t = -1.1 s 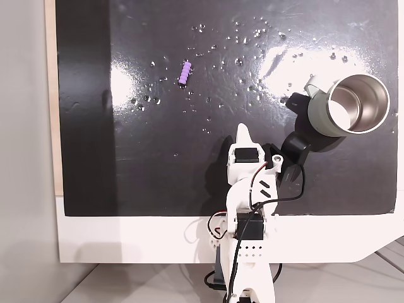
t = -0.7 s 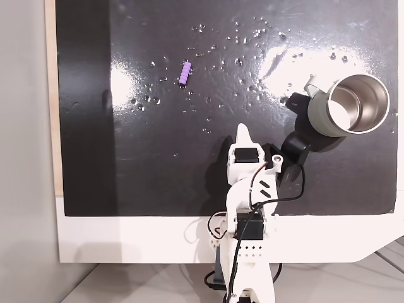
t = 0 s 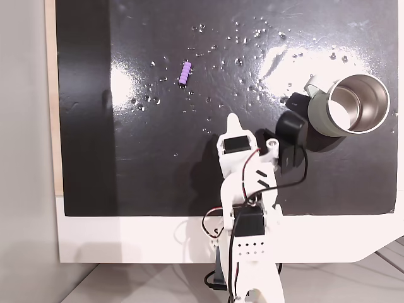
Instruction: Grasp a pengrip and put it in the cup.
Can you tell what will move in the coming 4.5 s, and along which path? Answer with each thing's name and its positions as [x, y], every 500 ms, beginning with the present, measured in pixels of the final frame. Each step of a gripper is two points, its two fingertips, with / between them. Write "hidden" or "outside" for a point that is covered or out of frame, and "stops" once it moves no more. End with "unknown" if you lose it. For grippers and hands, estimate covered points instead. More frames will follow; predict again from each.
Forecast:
purple pen grip: [185, 73] [185, 73] hidden hidden hidden hidden hidden hidden [348, 65] [359, 93]
gripper: [234, 120]/[234, 120] [220, 79]/[217, 67] [204, 77]/[196, 60] [195, 77]/[187, 61] [191, 79]/[183, 64] [188, 78]/[184, 72] [189, 71]/[189, 71] [251, 39]/[251, 39] [361, 68]/[361, 68] [364, 100]/[364, 100]

